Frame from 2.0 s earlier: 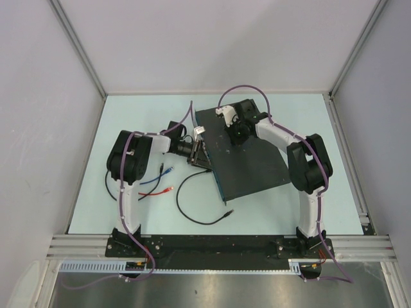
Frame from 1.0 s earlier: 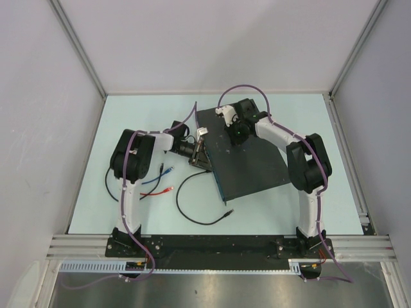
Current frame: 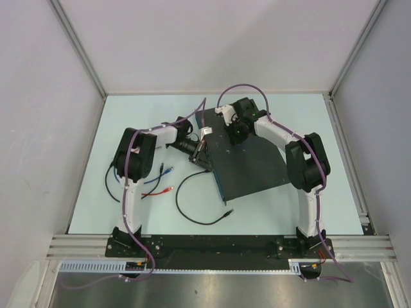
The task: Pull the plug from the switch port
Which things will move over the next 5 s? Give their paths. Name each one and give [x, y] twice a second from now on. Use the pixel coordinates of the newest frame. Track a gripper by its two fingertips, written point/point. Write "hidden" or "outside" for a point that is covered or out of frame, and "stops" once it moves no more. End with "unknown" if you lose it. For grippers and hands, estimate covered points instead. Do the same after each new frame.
black network cable: [197, 203] [175, 198] [150, 193] [136, 189] stops
robot's left gripper: [211, 170]/[211, 170] [183, 149]/[183, 149] [146, 132]/[154, 138] [186, 104]/[194, 106] [190, 116]/[195, 114] [191, 124]/[194, 122] [195, 128]/[197, 127] [199, 131]/[200, 129] [199, 132]/[200, 131] [182, 135]/[185, 133] [189, 126]/[193, 122]
robot's right gripper: [231, 144]/[231, 144] [231, 144]/[231, 144] [232, 143]/[232, 143] [234, 127]/[236, 126] [235, 132]/[237, 131] [234, 136]/[237, 134] stops

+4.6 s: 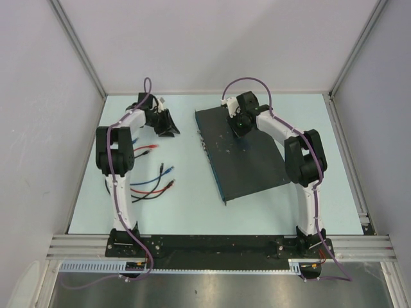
silver transceiver module: [202, 131] [202, 131] [202, 131] [202, 131] [202, 131] [202, 131] [202, 131] [196, 133] [176, 138] [159, 143] [153, 156]
robot's left gripper: [175, 135]/[180, 133] [194, 126]/[197, 123] [198, 129]/[200, 126] [198, 129]/[200, 127] [199, 131]/[200, 129] [199, 131]/[200, 130] [200, 132]/[201, 131] [197, 131]/[197, 131] [170, 138]/[170, 138] [150, 146]/[150, 146] [141, 150]/[147, 146]

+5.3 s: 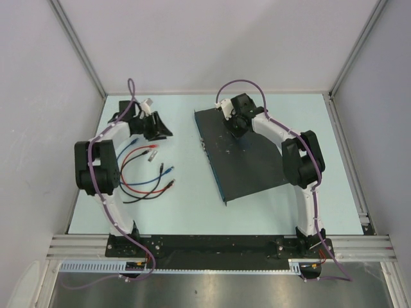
robot's left gripper: [166, 137]/[171, 134] [189, 137]/[192, 135] [197, 137]/[200, 135] [198, 138]/[200, 136] [200, 139]/[202, 137] [202, 139]/[202, 139] [199, 139]/[199, 139] [186, 145]/[187, 144] [194, 141]/[197, 138] [199, 140]/[201, 137] [200, 140]/[201, 138]

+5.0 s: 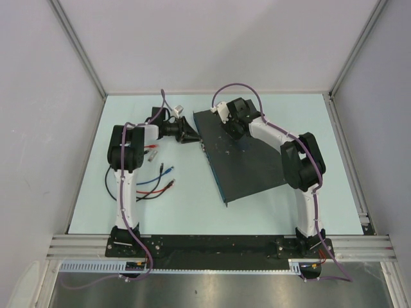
silver transceiver module: [204, 140] [204, 140] [204, 140] [202, 142] [199, 143] [194, 146] stops
silver transceiver module: [205, 145] [205, 145] [205, 145] [203, 147] [202, 148] [199, 150] stops
robot's left gripper: [200, 140]/[201, 138] [200, 141]/[202, 140] [201, 141]/[201, 141] [197, 143]/[197, 143] [192, 144]/[192, 144] [175, 149]/[175, 149] [160, 152]/[164, 149] [179, 145]/[183, 142] [185, 146]/[189, 144] [190, 148]/[191, 148] [188, 149]/[188, 149]

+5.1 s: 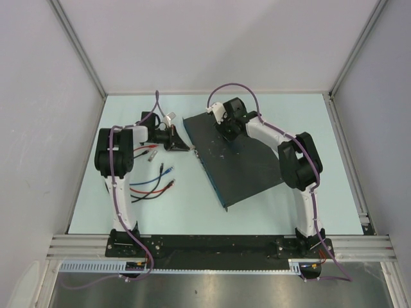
silver transceiver module: [194, 148] [181, 148] [180, 148] [180, 149] [178, 150] [147, 153] [146, 157] stops
robot's left gripper: [188, 150]/[188, 150] [174, 150]/[176, 149] [167, 145]/[174, 146] [176, 145]/[181, 151] [173, 153]/[173, 153] [143, 158]/[145, 158] [168, 131]/[176, 132] [187, 144]/[191, 142] [189, 152]/[192, 150] [193, 157]/[195, 155] [195, 157]/[196, 154]

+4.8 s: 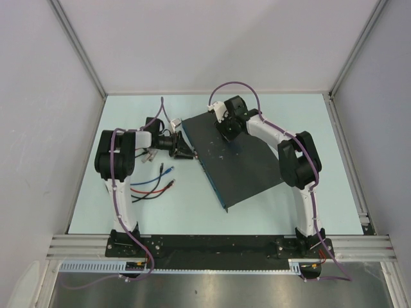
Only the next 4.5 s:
silver transceiver module: [197, 153] [197, 153] [197, 153] [197, 153] [197, 153] [197, 153] [197, 153] [193, 154] [168, 154] [149, 154]
robot's left gripper: [194, 157]/[196, 155] [195, 156]/[197, 154] [191, 156]/[194, 154] [180, 153]/[184, 150] [191, 149]/[193, 146] [194, 152]/[196, 150] [196, 154]/[196, 153] [190, 155]/[190, 155] [168, 151]/[168, 151] [140, 158]/[144, 156]

